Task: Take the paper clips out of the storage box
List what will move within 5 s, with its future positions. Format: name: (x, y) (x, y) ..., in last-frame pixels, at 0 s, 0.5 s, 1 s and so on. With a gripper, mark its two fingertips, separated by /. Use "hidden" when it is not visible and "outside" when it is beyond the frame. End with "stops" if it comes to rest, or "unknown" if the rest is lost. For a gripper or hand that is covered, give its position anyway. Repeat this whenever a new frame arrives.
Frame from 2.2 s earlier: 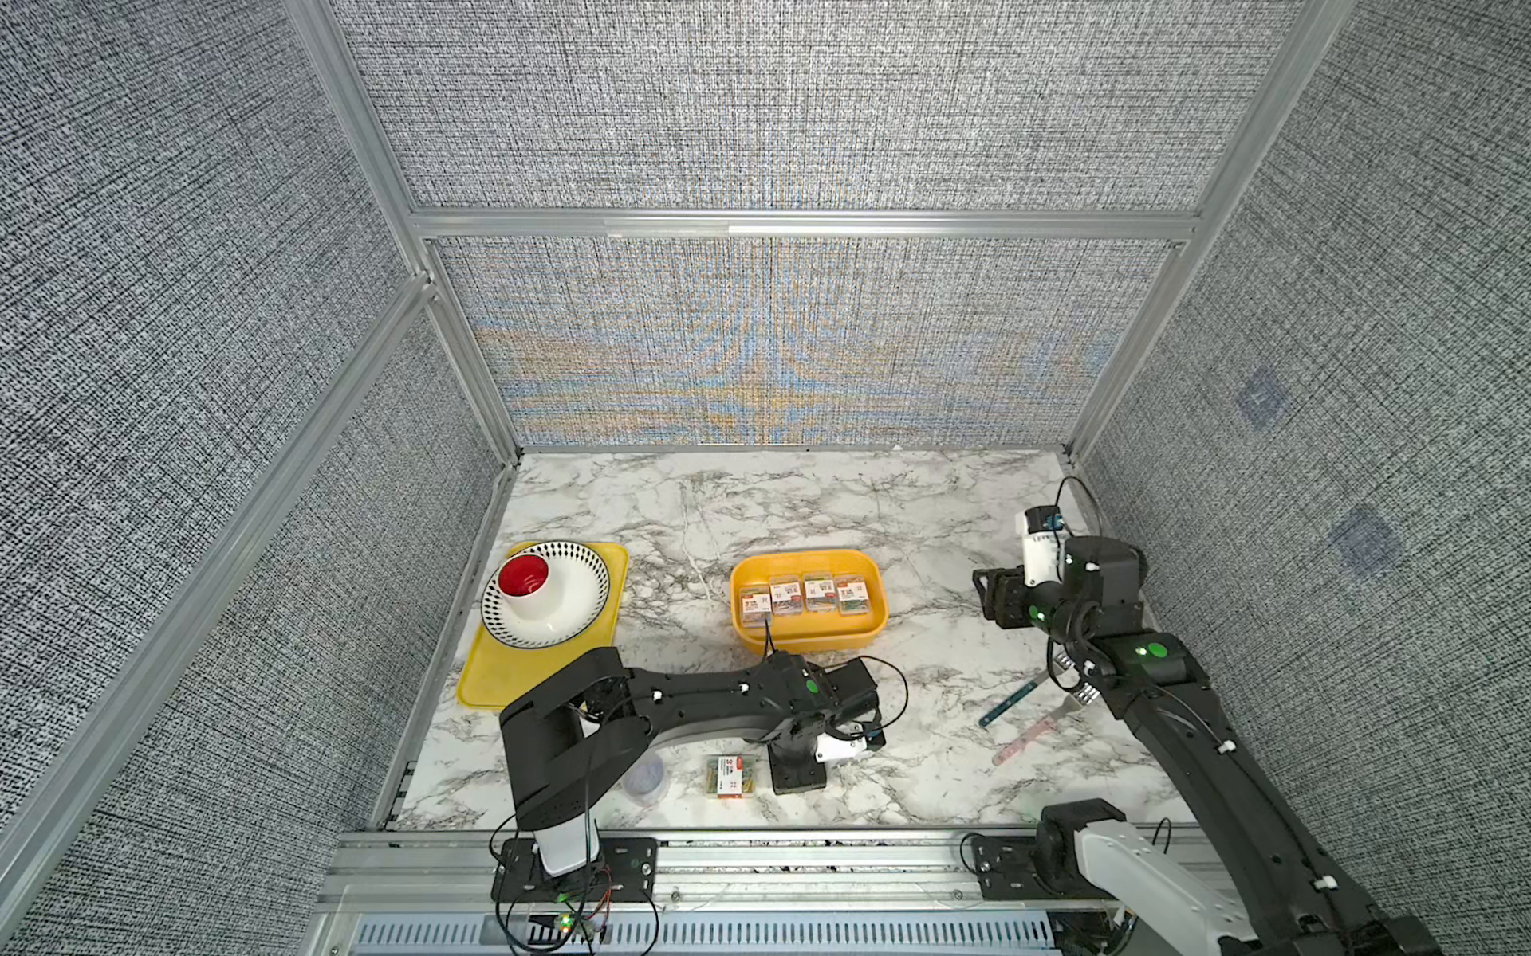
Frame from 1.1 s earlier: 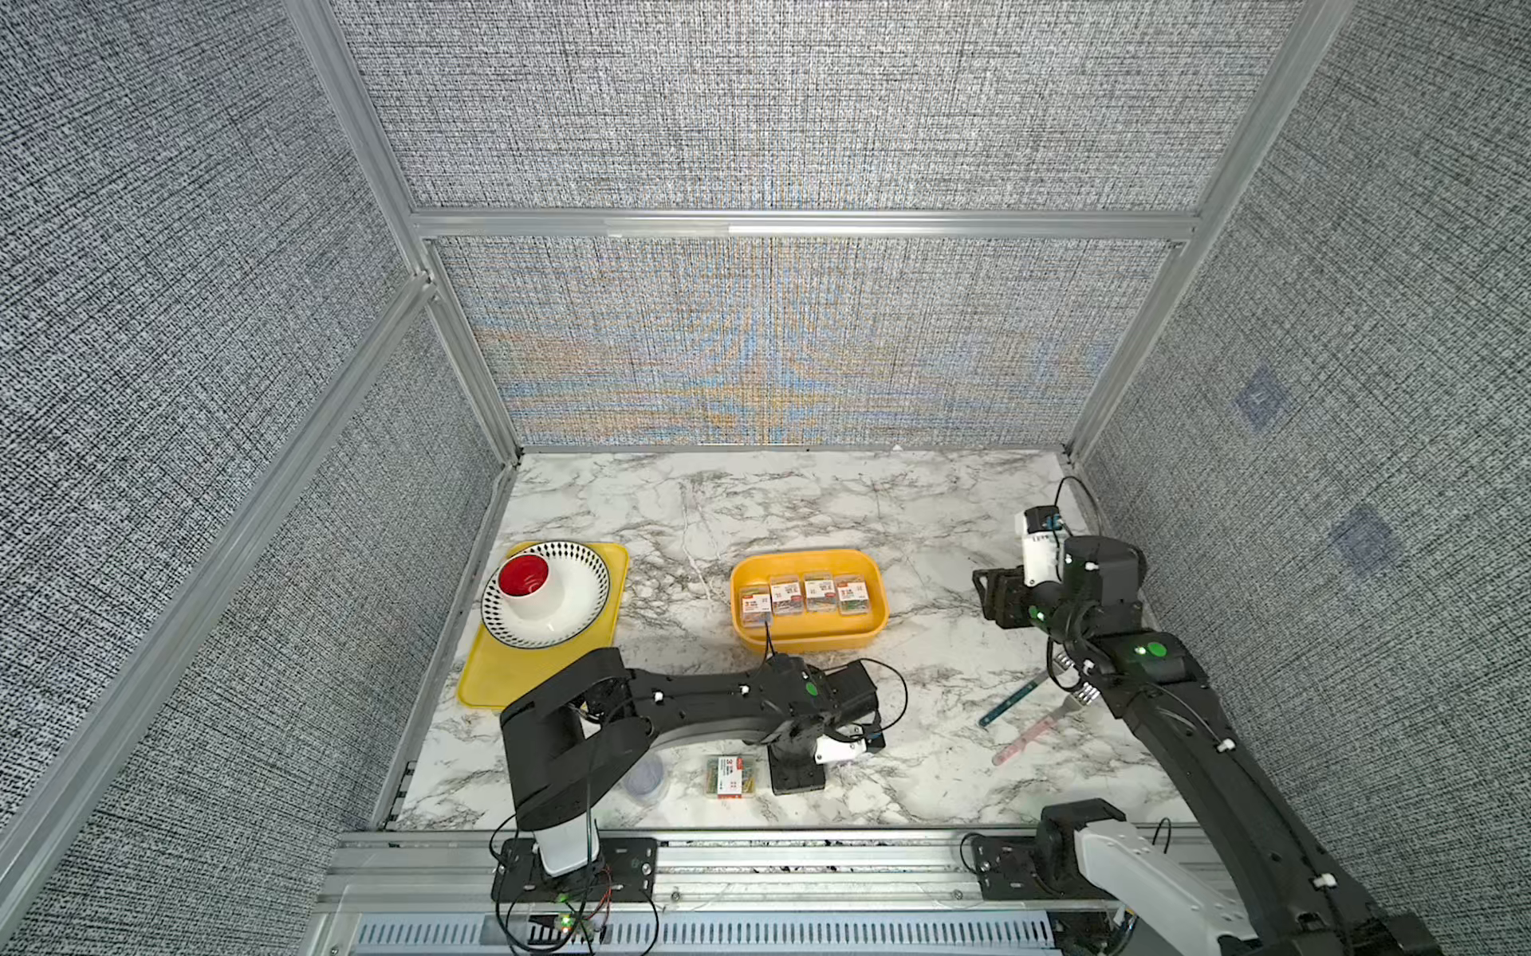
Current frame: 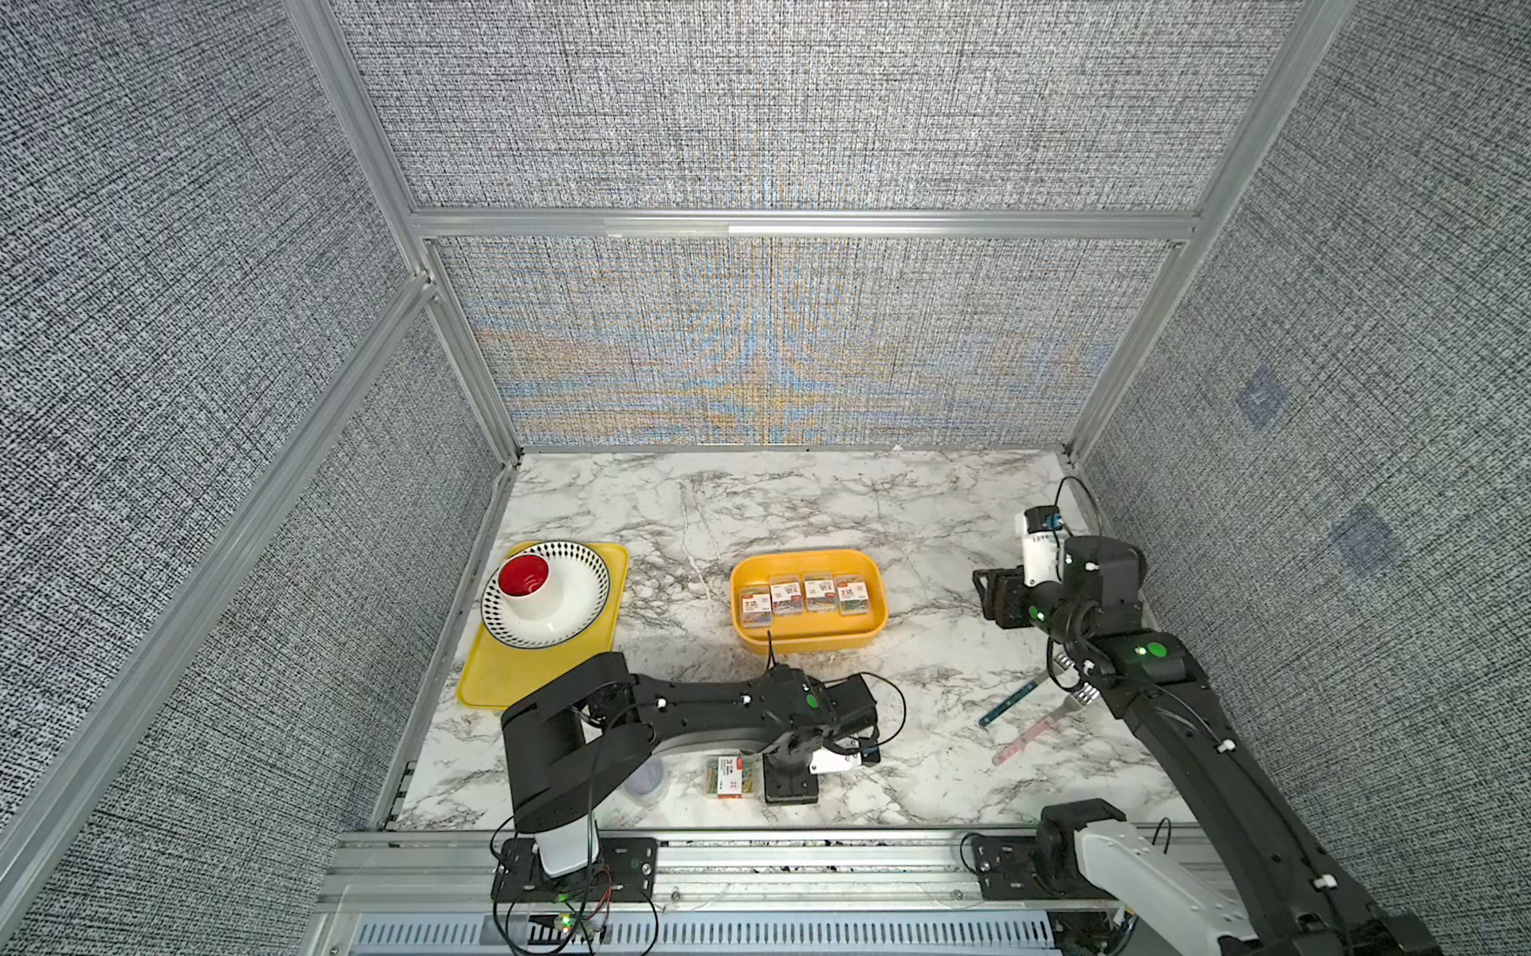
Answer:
robot's left gripper: (788, 755)/(790, 800) (788, 754)/(791, 797) (790, 754)/(792, 795) (793, 750)/(794, 798) (800, 727)/(804, 800) (724, 592)/(764, 657) (608, 578)/(668, 598) stops
robot's right gripper: (973, 575)/(1015, 571) (973, 574)/(1015, 571) (973, 574)/(1014, 571) (972, 575)/(1014, 571) (971, 571)/(1013, 567) (945, 539)/(981, 540) (794, 570)/(828, 562) (768, 588)/(802, 580) (826, 595)/(862, 590) stops

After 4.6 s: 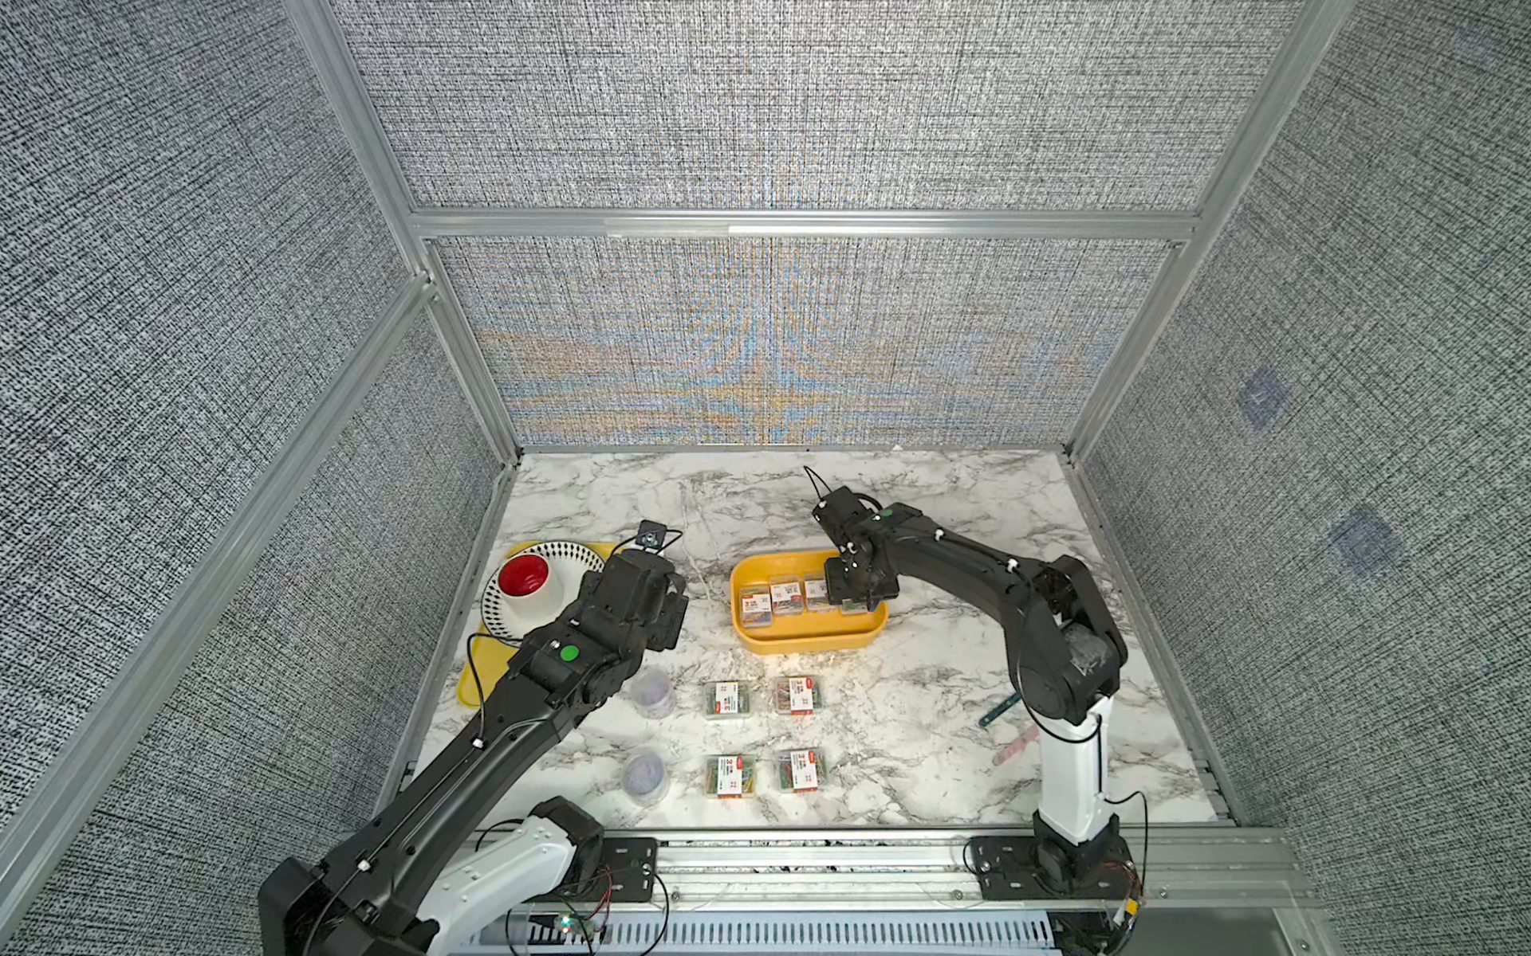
paper clip box: (852, 597) (856, 597) (858, 593) (854, 583) hidden (876, 662) (878, 684) stops
robot's right gripper: (837, 594)/(873, 590) (838, 594)/(872, 590) (842, 595)/(874, 591) (835, 558)/(865, 554) (855, 556)/(881, 535) (871, 669)/(871, 631) (878, 699)/(871, 663) stops

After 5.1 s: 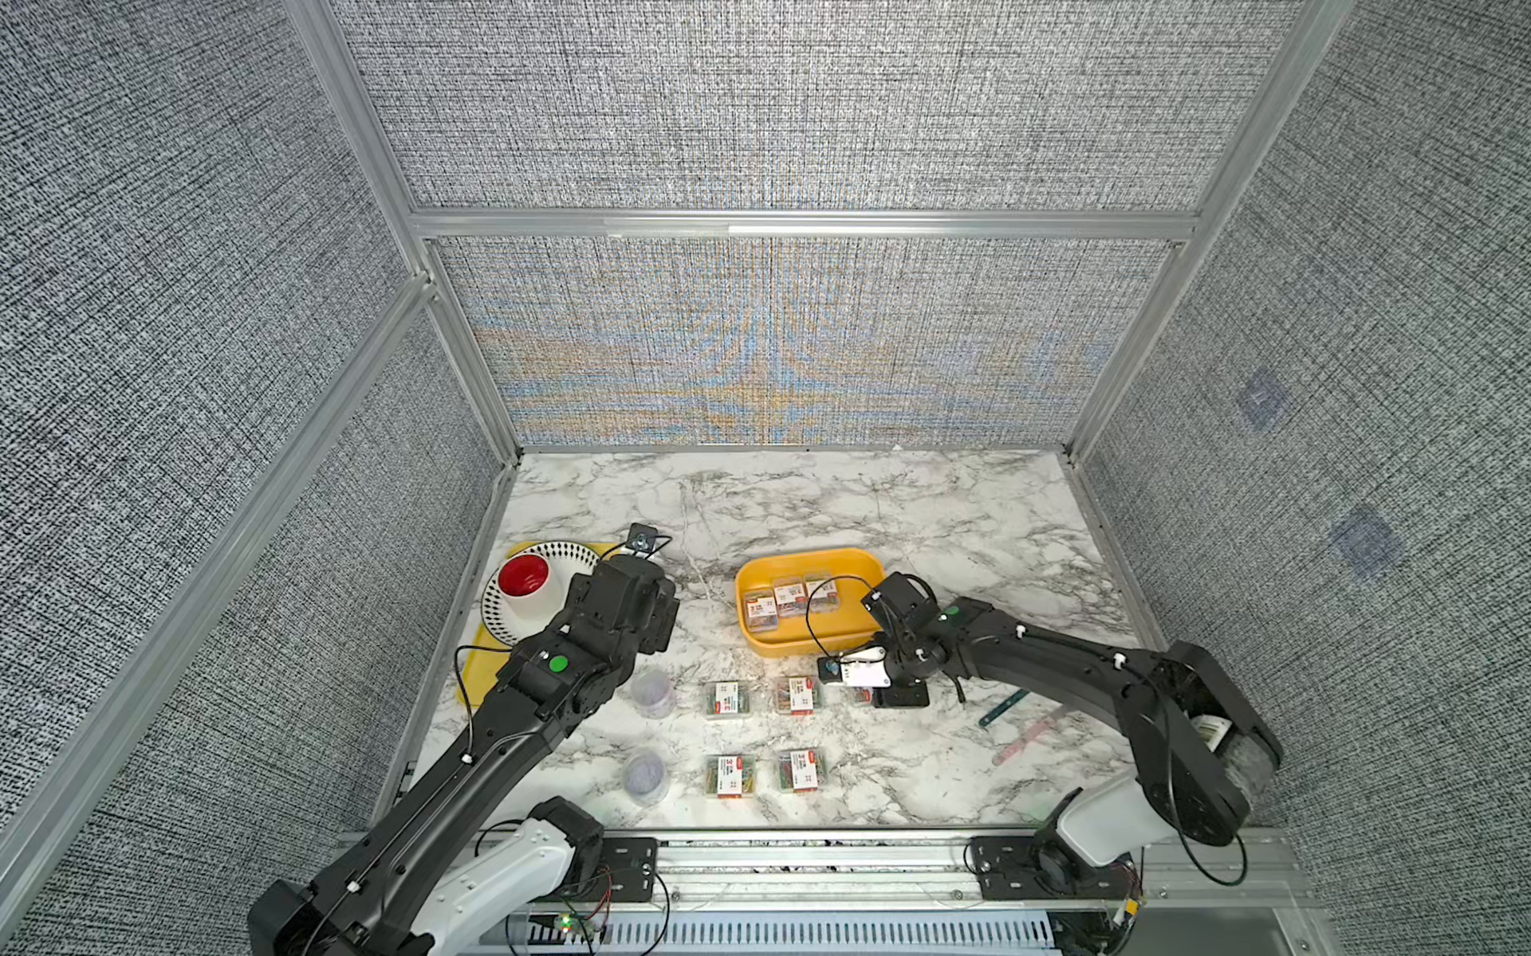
robot's left gripper: (597, 583)/(658, 598) (597, 583)/(658, 598) (596, 583)/(658, 598) (596, 583)/(658, 598) (596, 583)/(658, 598) (596, 583)/(657, 598) (596, 583)/(658, 598) (596, 583)/(658, 598) (595, 582)/(658, 598) (598, 583)/(659, 598) (649, 567)/(698, 581)
robot's right gripper: (875, 704)/(870, 671) (874, 705)/(869, 673) (875, 706)/(870, 674) (875, 708)/(870, 674) (875, 709)/(870, 673) (875, 710)/(870, 671) (875, 713)/(870, 667) (873, 710)/(868, 663) (866, 701)/(862, 653) (837, 629)/(859, 586) (913, 569)/(957, 559)

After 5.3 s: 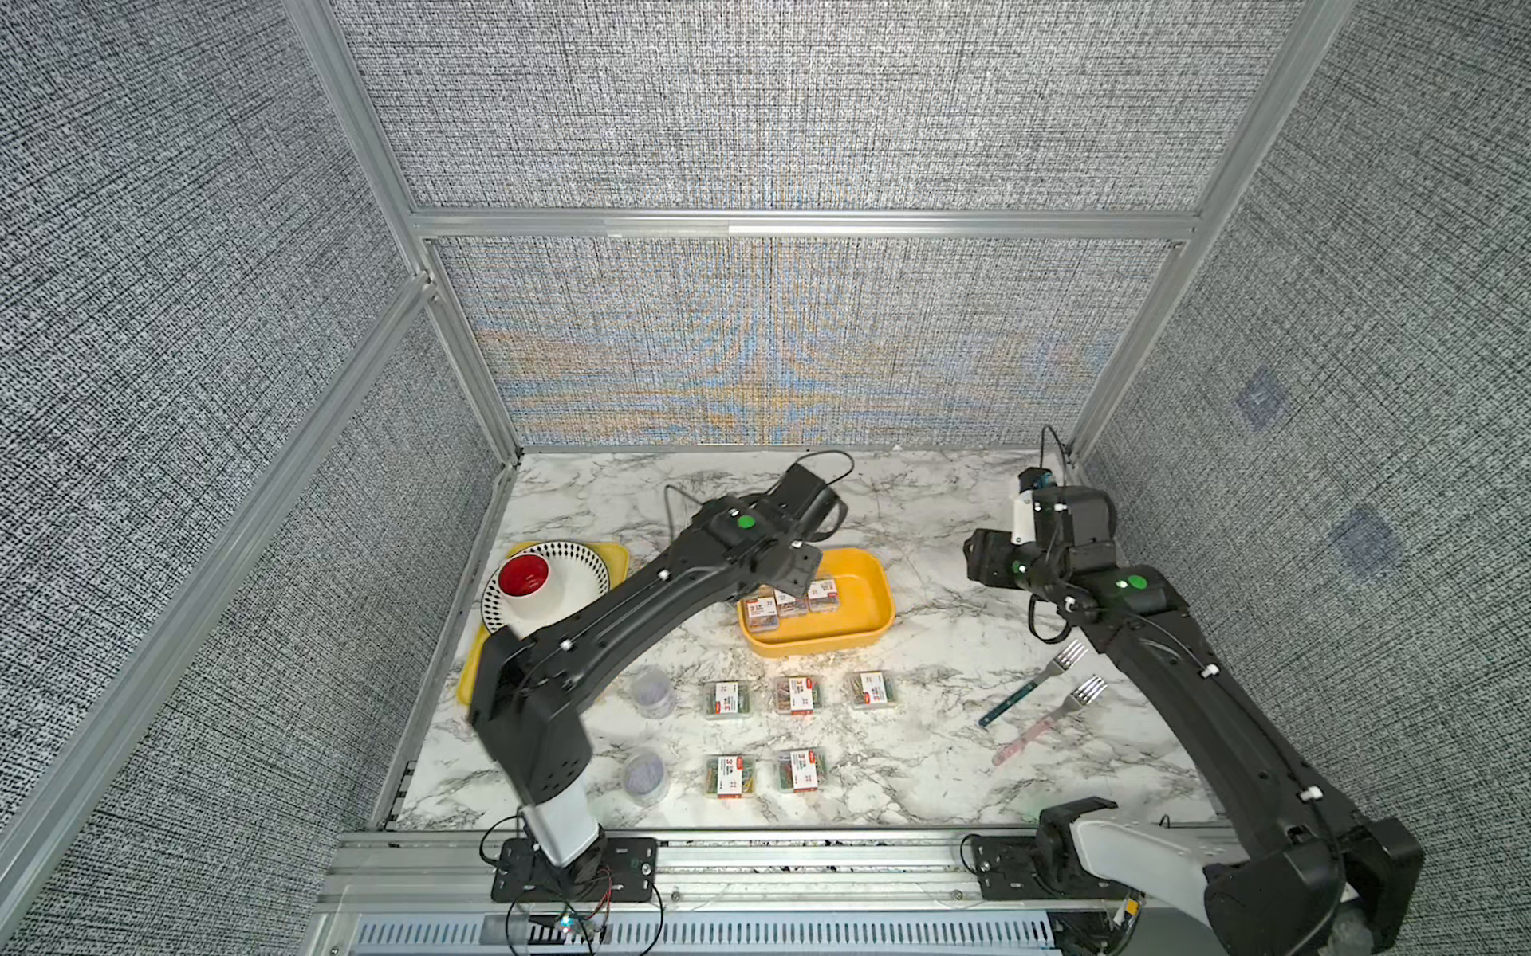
robot's left gripper: (758, 553)/(799, 570) (808, 578)/(838, 589) (813, 590)/(840, 595) (810, 584)/(839, 586) (805, 592)/(837, 593) (810, 592)/(842, 592) (811, 595)/(843, 595) (818, 572)/(848, 572) (837, 557)/(870, 570) (877, 700)/(898, 732) (874, 761)/(881, 800)
robot's right gripper: (965, 546)/(1011, 550) (976, 555)/(1020, 562) (968, 561)/(1011, 568) (967, 564)/(1010, 571) (964, 567)/(1007, 574) (963, 568)/(1006, 574) (961, 568)/(1004, 575) (960, 563)/(1002, 569) (968, 542)/(1010, 549) (1010, 517)/(1057, 527) (1046, 509)/(1094, 522)

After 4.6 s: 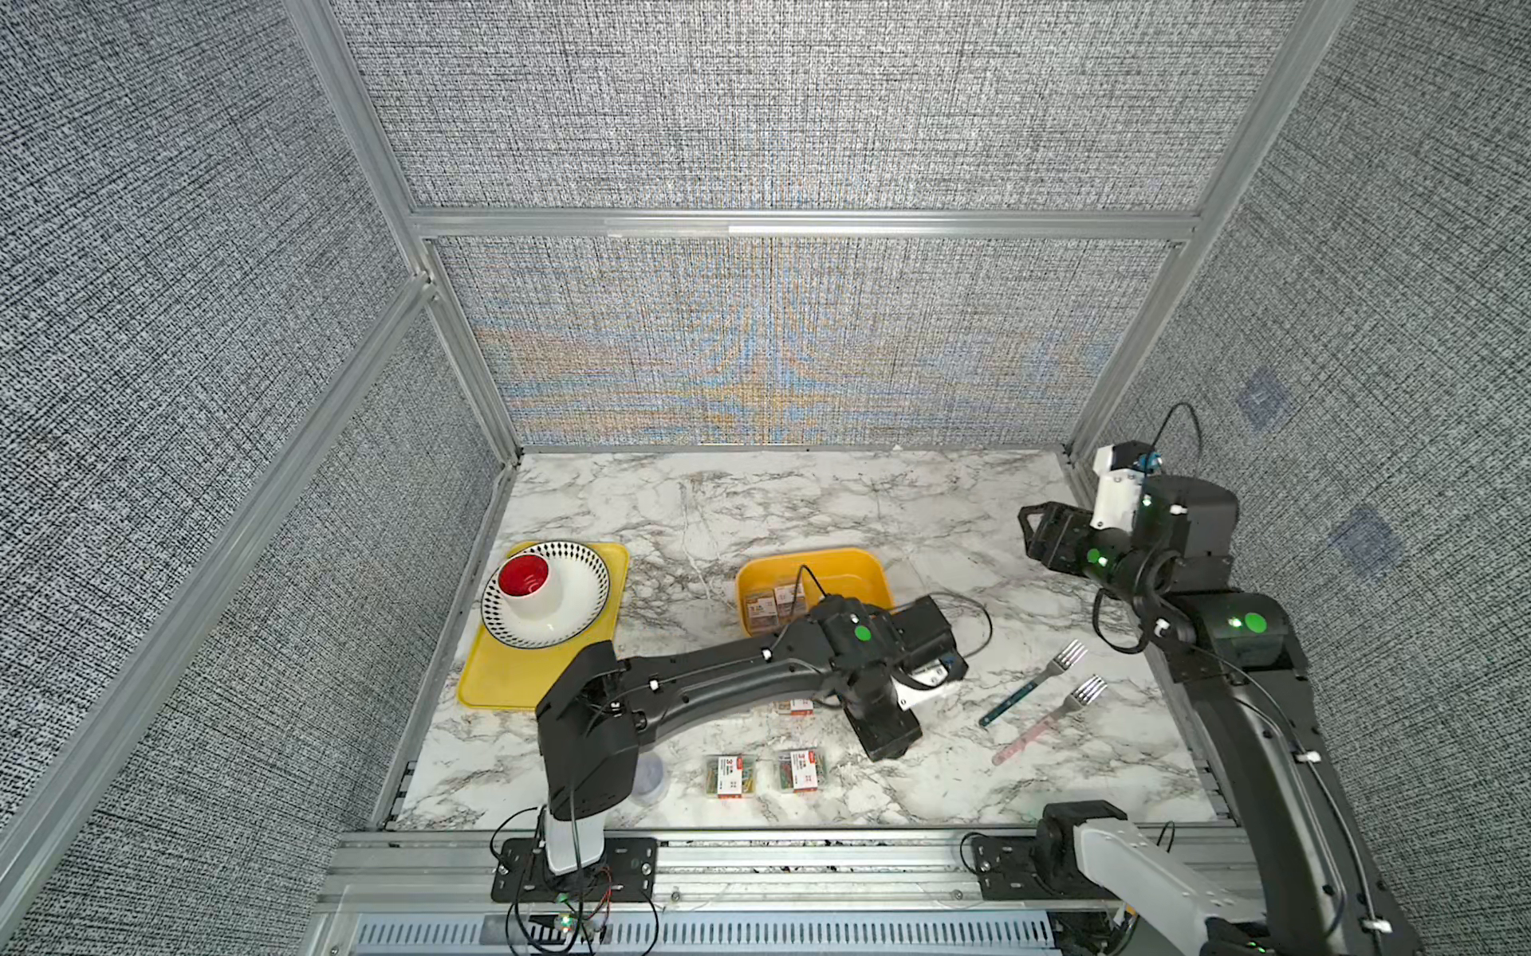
robot's left gripper: (880, 720)/(898, 753) (875, 759)/(881, 798) (887, 749)/(893, 787) (877, 740)/(887, 776) (878, 747)/(888, 782) stops

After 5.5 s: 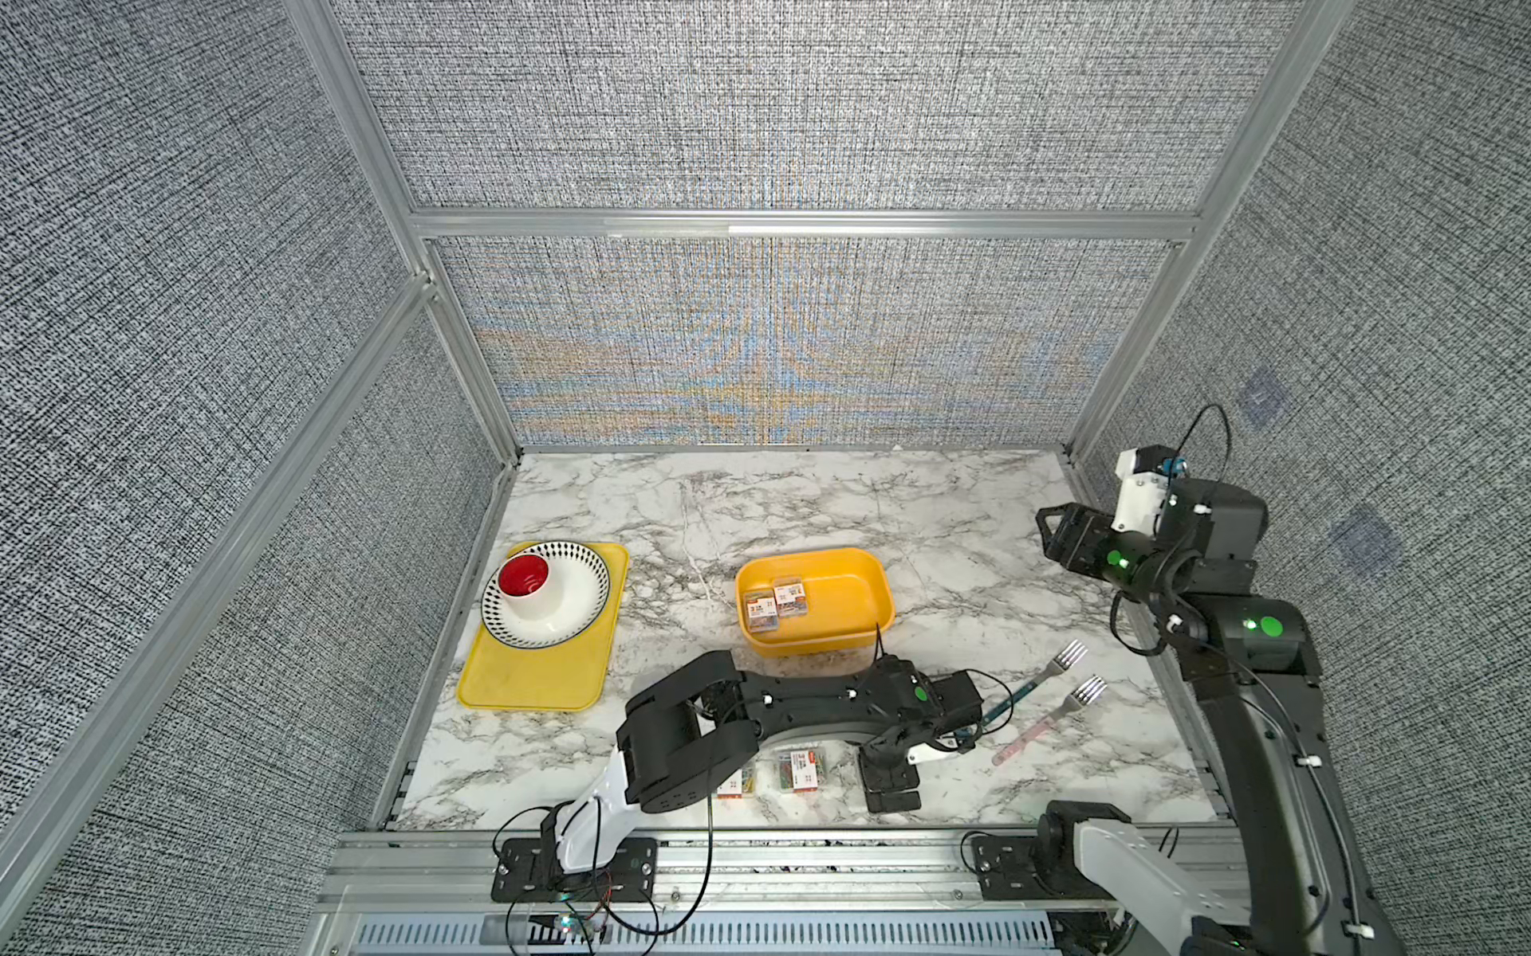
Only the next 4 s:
robot's left gripper: (871, 737)/(886, 806) (877, 730)/(892, 801) (874, 667)/(894, 741) (712, 544)/(771, 585) (587, 548)/(655, 554) (582, 573)/(647, 574) stops
robot's right gripper: (1040, 513)/(1086, 526) (1041, 513)/(1087, 527) (1042, 511)/(1088, 525) (1035, 499)/(1080, 512) (962, 507)/(997, 517) (824, 550)/(860, 549) (781, 581)/(816, 576) (780, 594)/(814, 589) (778, 604)/(814, 597)

